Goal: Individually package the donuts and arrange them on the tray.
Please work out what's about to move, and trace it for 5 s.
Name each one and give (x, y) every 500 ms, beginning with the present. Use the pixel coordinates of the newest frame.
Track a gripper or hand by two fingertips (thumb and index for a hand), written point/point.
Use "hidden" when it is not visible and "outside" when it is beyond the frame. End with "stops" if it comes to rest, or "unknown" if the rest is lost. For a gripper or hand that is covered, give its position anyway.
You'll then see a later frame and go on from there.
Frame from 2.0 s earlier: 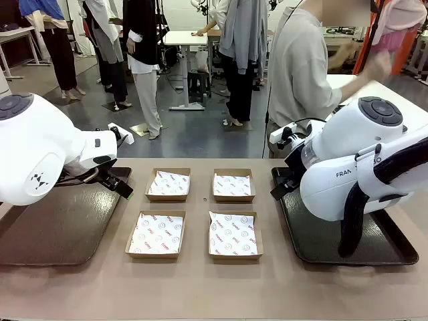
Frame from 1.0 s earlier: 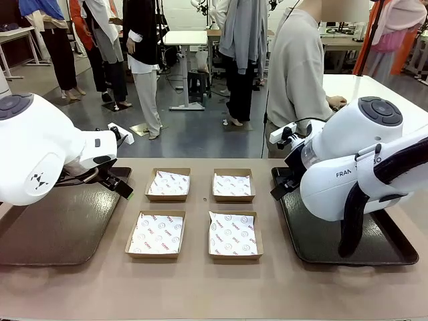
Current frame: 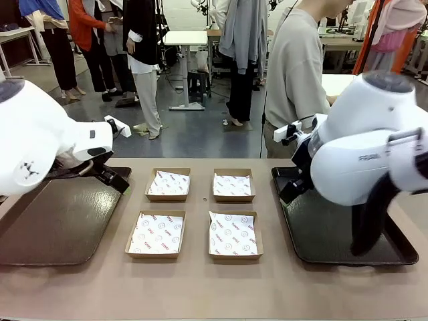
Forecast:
small black serving tray: hidden (351, 109) (348, 111) (336, 114) (311, 112) (263, 111) (222, 111) (203, 120) (203, 128) (201, 132) (196, 136)
yellow frosted donut: hidden (345, 110) (335, 110) (313, 108) (288, 103) (249, 100) (214, 100) (197, 107) (194, 114) (189, 118) (182, 122)
red frosted donut: hidden hidden (361, 113) (333, 115) (299, 112) (249, 108) (207, 108) (187, 116) (185, 125) (183, 130) (177, 135)
dark chocolate donut: hidden (340, 102) (338, 102) (327, 103) (311, 102) (274, 103) (239, 103) (224, 110) (223, 117) (220, 121) (213, 123)
chocolate donut with purple sprinkles: hidden (362, 103) (362, 105) (348, 110) (323, 111) (275, 110) (234, 111) (215, 119) (216, 128) (217, 132) (212, 136)
hand on the left: (352, 117)/(358, 123) (351, 115)/(353, 123) (345, 117)/(343, 125) (310, 114)/(308, 122) (274, 108)/(269, 113) (229, 102)/(223, 107) (191, 100)/(184, 105) (171, 108)/(164, 112) (165, 117)/(158, 121) (159, 123)/(152, 127) (151, 128)/(144, 133)
hand on the right: (336, 102)/(344, 101) (338, 97)/(347, 96) (348, 99)/(356, 99) (349, 104)/(356, 103) (338, 107)/(344, 109) (297, 110)/(304, 113) (260, 111)/(266, 115) (245, 120)/(251, 124) (249, 127)/(255, 131) (249, 129)/(255, 133) (244, 130)/(250, 135)
robot's left gripper: (125, 191)/(103, 177) (90, 199)/(68, 183) (80, 202)/(58, 186) (87, 180)/(71, 182) (72, 138)/(74, 170) (50, 145)/(53, 180) (43, 152)/(44, 185) (44, 155)/(43, 188) stops
robot's right gripper: (311, 188)/(287, 204) (354, 217)/(324, 235) (360, 221)/(329, 238) (352, 207)/(327, 202) (400, 167)/(408, 126) outside outside stops

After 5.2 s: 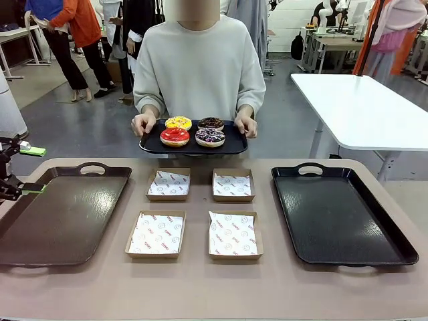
small black serving tray: (194, 137) (197, 134) (204, 130) (209, 127) stops
yellow frosted donut: (179, 124) (181, 121) (188, 118) (193, 115) stops
red frosted donut: (175, 137) (178, 134) (185, 130) (191, 126) stops
dark chocolate donut: (211, 124) (213, 122) (219, 119) (223, 116) stops
chocolate donut with purple sprinkles: (210, 138) (213, 134) (219, 130) (224, 127) stops
hand on the left: (148, 130)/(141, 135) (151, 127)/(144, 132) (158, 123)/(152, 128) (165, 120)/(158, 124) stops
hand on the right: (242, 131)/(248, 136) (244, 129)/(250, 134) (249, 126)/(255, 131) (253, 124)/(259, 128) (255, 123)/(261, 127) stops
robot's left gripper: (43, 155)/(43, 189) (43, 155)/(43, 189) (43, 155)/(43, 189) (47, 153)/(45, 186) (96, 158)/(72, 175) (135, 204)/(102, 205) (147, 222)/(115, 221) (148, 224)/(117, 224) (139, 230)/(134, 230) stops

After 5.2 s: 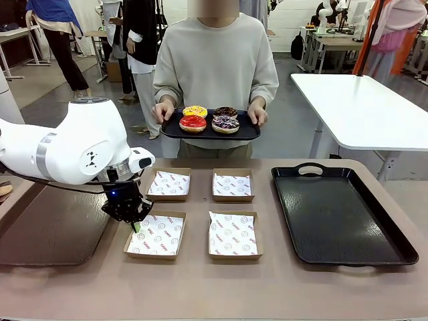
paper-lined cardboard box: (156, 235) (148, 207) (150, 179) (163, 156) (170, 147) (171, 146) (171, 146) (171, 148) stops
yellow frosted donut: (195, 113) (195, 114) (196, 113) (196, 117) (196, 119) (190, 106) (184, 117) (177, 142) (173, 149) stops
red frosted donut: (193, 124) (192, 125) (193, 126) (194, 130) (194, 132) (194, 131) (196, 132) (197, 134) (193, 132) stops
hand on the left: (167, 118)/(160, 122) (167, 119)/(160, 122) (169, 119)/(162, 123) (188, 108)/(181, 115) (203, 108)/(198, 117) (201, 103)/(197, 110) (200, 116)/(190, 123) (197, 137)/(182, 145) (184, 123)/(173, 130) (174, 113)/(167, 118) (169, 117)/(163, 122)
robot's left gripper: (136, 230)/(136, 230) (128, 203)/(128, 203) (126, 171)/(125, 171) (144, 147)/(144, 147) (149, 142)/(149, 142) stops

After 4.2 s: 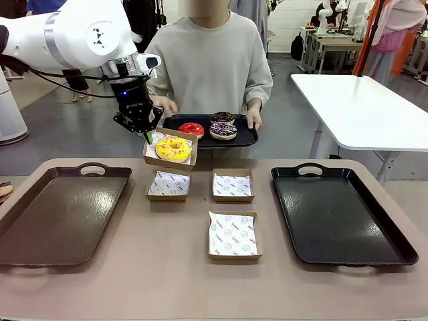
paper-lined cardboard box: (171, 149) (170, 150) (170, 151) (169, 152) (145, 154) (103, 159) (66, 174) (64, 178) (63, 178) (56, 182) (45, 190)
small black serving tray: (209, 132) (209, 131) (209, 130) (209, 130) (216, 129) (217, 129) (215, 128) stops
yellow frosted donut: (173, 149) (173, 150) (172, 152) (172, 153) (149, 155) (110, 162) (76, 176) (73, 181) (72, 181) (65, 185) (54, 193)
red frosted donut: (191, 131) (191, 130) (191, 130) (191, 129) (197, 129) (199, 128) (197, 128) stops
dark chocolate donut: (222, 119) (222, 119) (222, 119) (223, 118) (229, 118) (231, 118) (229, 117) stops
chocolate donut with purple sprinkles: (223, 131) (224, 131) (224, 130) (224, 130) (230, 129) (233, 130) (231, 130) stops
hand on the left: (177, 110)/(170, 116) (172, 114)/(166, 119) (167, 118)/(162, 123) (163, 122)/(158, 127) (169, 121)/(165, 126) (171, 120)/(167, 126) (170, 120)/(165, 126) stops
hand on the right: (250, 127)/(257, 129) (251, 127)/(257, 129) (251, 127)/(258, 129) (251, 127)/(258, 128) (258, 126)/(264, 128) (260, 126)/(266, 128) (260, 125)/(265, 128) stops
robot's left gripper: (149, 141)/(149, 141) (149, 142)/(149, 142) (148, 144)/(148, 145) (148, 145)/(148, 145) (142, 141)/(141, 141) (78, 148)/(78, 148) (43, 167)/(42, 167) (41, 170)/(41, 170) (41, 170)/(41, 170) (29, 173)/(28, 173) (20, 183)/(20, 183)
robot's right gripper: outside outside outside outside (420, 218)/(407, 184) (334, 212)/(301, 191) (293, 243)/(257, 233) (288, 245)/(254, 236) (290, 245)/(255, 236) (289, 237)/(254, 234) (277, 237)/(243, 238)

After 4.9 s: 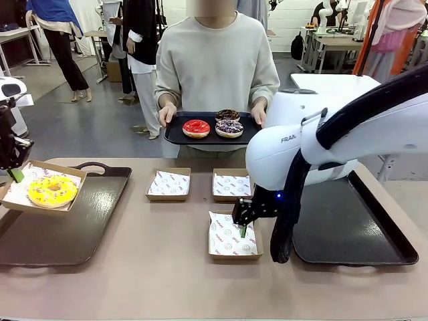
paper-lined cardboard box: (44, 188) (50, 198) (56, 208) (61, 217) (64, 221) (68, 224) (71, 227) (70, 233) stops
paper-lined cardboard box: (235, 235) (235, 235) (235, 235) (235, 235) (235, 235) (235, 235) (235, 235) (235, 235) (233, 235) (231, 230) (228, 217)
yellow frosted donut: (53, 191) (58, 201) (64, 211) (69, 220) (72, 224) (76, 227) (79, 230) (77, 233) stops
robot's left gripper: (19, 180)/(19, 180) (29, 197)/(28, 197) (36, 205)/(36, 205) (40, 208)/(40, 208) (48, 214)/(48, 214) (51, 217)/(50, 217) (50, 219)/(49, 219) (62, 217)/(35, 217) (64, 216)/(32, 216) (66, 214)/(32, 214) (56, 162)/(38, 181)
robot's right gripper: (278, 236)/(244, 236) (276, 241)/(242, 241) (278, 246)/(244, 246) (277, 237)/(243, 237) (276, 237)/(243, 236) (276, 237)/(243, 236) (275, 238)/(245, 236) (269, 238)/(248, 237) (259, 238)/(257, 238) (257, 238)/(257, 238) (255, 213)/(255, 213)

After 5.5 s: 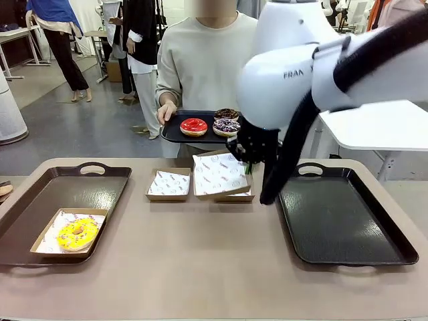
paper-lined cardboard box: (222, 173) (220, 164) (221, 156) (222, 152) (222, 152) (222, 152) (222, 153) (222, 153) (222, 154) (228, 152) (283, 152)
small black serving tray: (211, 127) (211, 128) (210, 128) (210, 129) (211, 130) (213, 133) (210, 133) (206, 134) (201, 134) stops
red frosted donut: (193, 127) (194, 128) (193, 128) (193, 127) (201, 131) (219, 145) (222, 149) (221, 151) (219, 153) (226, 152) (278, 152)
dark chocolate donut: (226, 116) (226, 116) (225, 116) (225, 116) (226, 117) (225, 118) (223, 119) (219, 120) stops
chocolate donut with purple sprinkles: (227, 127) (227, 128) (226, 128) (226, 128) (226, 129) (227, 129) (224, 130) (220, 130) (217, 131) stops
hand on the left: (167, 119)/(163, 124) (168, 119)/(163, 125) (186, 112)/(177, 118) (200, 114)/(188, 123) (211, 125)/(201, 136) (229, 135)/(225, 149) (210, 134)/(208, 145) (183, 131)/(180, 138) (156, 127)/(152, 131) stops
hand on the right: (257, 122)/(261, 124) (257, 122)/(261, 125) (256, 123)/(261, 126) (256, 123)/(261, 126) (256, 124)/(261, 126) (256, 125)/(261, 128) (254, 126)/(259, 129) (251, 126)/(256, 129) (247, 126)/(253, 129) stops
robot's left gripper: outside outside outside outside outside outside outside outside outside outside (13, 110)/(5, 139)
robot's right gripper: (249, 173)/(249, 173) (243, 161)/(243, 161) (246, 151)/(246, 151) (245, 150)/(244, 150) (245, 149)/(245, 149) (245, 149)/(245, 149) (245, 149)/(245, 149) (245, 149)/(245, 149) (245, 149)/(245, 149) (253, 148)/(253, 148) (309, 149)/(309, 149)

